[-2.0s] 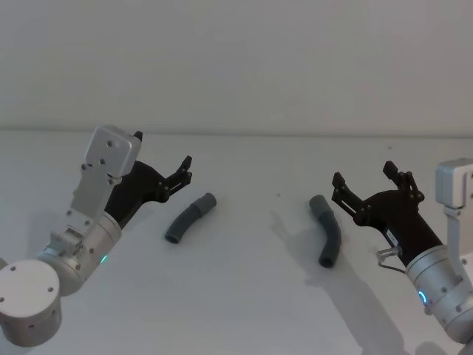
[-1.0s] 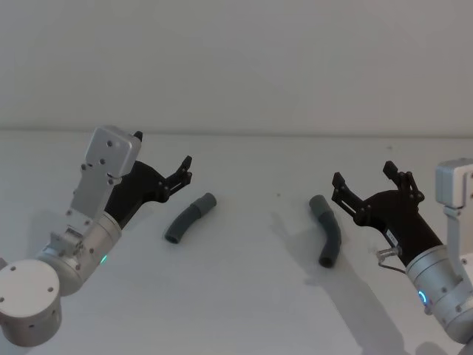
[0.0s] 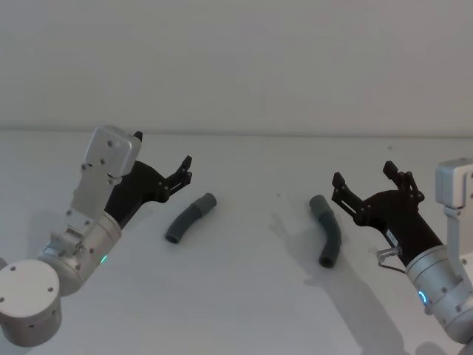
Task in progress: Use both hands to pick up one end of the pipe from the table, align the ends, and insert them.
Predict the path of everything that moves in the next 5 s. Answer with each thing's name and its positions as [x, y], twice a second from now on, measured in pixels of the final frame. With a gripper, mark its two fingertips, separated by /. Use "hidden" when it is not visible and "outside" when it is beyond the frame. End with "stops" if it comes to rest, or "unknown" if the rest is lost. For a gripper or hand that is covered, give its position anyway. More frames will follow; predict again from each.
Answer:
robot's left gripper: [142, 135]/[188, 160] [142, 136]/[188, 162] [152, 152]/[194, 182] [160, 173]/[195, 207] [160, 180]/[193, 213] [166, 186]/[198, 216] [174, 188]/[205, 218] [180, 191]/[210, 221] [185, 195]/[213, 225] [186, 198]/[215, 228] [189, 202]/[213, 228]

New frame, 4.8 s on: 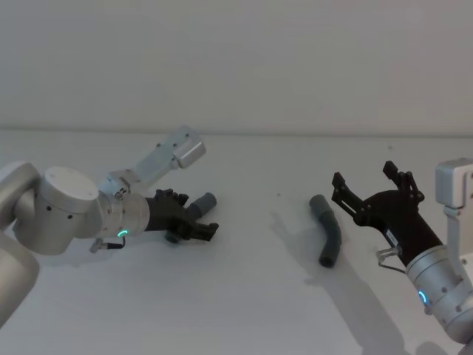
robot's left gripper: [187, 200]/[215, 229] [193, 206]/[209, 224] [195, 210]/[205, 220] stops
robot's right gripper: [338, 174]/[387, 162] [338, 174]/[387, 162] [338, 174]/[387, 162] [336, 174]/[385, 162] [317, 180]/[364, 168] [300, 194]/[346, 182] [311, 202]/[357, 192] [319, 213]/[364, 202] [320, 221]/[364, 209] [314, 226]/[358, 214] [311, 227]/[355, 218]

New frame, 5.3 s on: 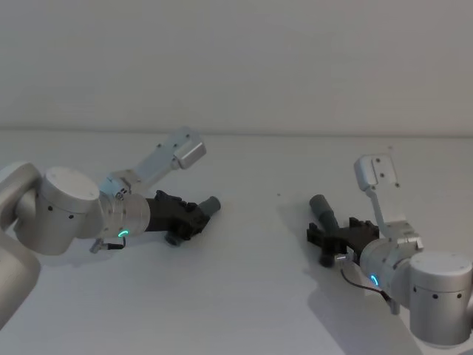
gray hose with white connector: [195, 218] [195, 218] [195, 218] [197, 215] [202, 207] [207, 199] [211, 207] [213, 225] [218, 238] [224, 247] [224, 252]
gray hose with open socket: [327, 231] [327, 230] [328, 229] [331, 225] [336, 216] [341, 206] [341, 215] [339, 238] [335, 258] [330, 271] [325, 268]
robot's left gripper: [196, 210]/[205, 220] [195, 210]/[205, 220] [195, 210]/[205, 220] [197, 209]/[206, 219] [200, 186]/[209, 199] [205, 181]/[212, 195] [211, 201]/[215, 216] [210, 221]/[211, 237] [215, 230]/[215, 247] [223, 240]/[222, 257] [222, 246]/[221, 263]
robot's right gripper: [312, 226]/[351, 219] [322, 224]/[342, 220] [328, 223]/[336, 222] [328, 217]/[335, 215] [333, 193]/[341, 191] [335, 189]/[342, 185] [335, 204]/[340, 198] [332, 231]/[336, 223] [331, 266]/[332, 256] [325, 274]/[327, 263] [320, 270]/[322, 260]

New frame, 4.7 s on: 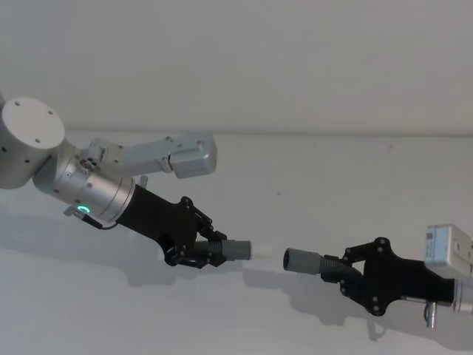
gray hose with white connector: [225, 251] [222, 252] [220, 250] [218, 249] [216, 248] [216, 247] [216, 248] [217, 249] [219, 248] [223, 248] [225, 248]
gray hose with open socket: [327, 269] [324, 268] [320, 267] [315, 267] [310, 264] [307, 263] [306, 263] [307, 263] [310, 264] [313, 267] [312, 268]
robot's left gripper: [223, 244]/[222, 260] [220, 246]/[219, 263] [218, 244]/[217, 261] [216, 242]/[214, 259] [215, 242]/[213, 258] [215, 241]/[213, 257] [215, 241]/[213, 258] [216, 243]/[214, 260] [217, 242]/[216, 258] [221, 241]/[220, 258] [223, 242]/[221, 259]
robot's right gripper: [322, 272]/[324, 261] [319, 270]/[321, 260] [316, 270]/[318, 260] [309, 270]/[311, 260] [305, 267]/[308, 257] [301, 267]/[303, 257] [302, 267]/[304, 258] [301, 266]/[304, 256] [305, 267]/[307, 258] [308, 270]/[310, 261] [307, 271]/[309, 261]

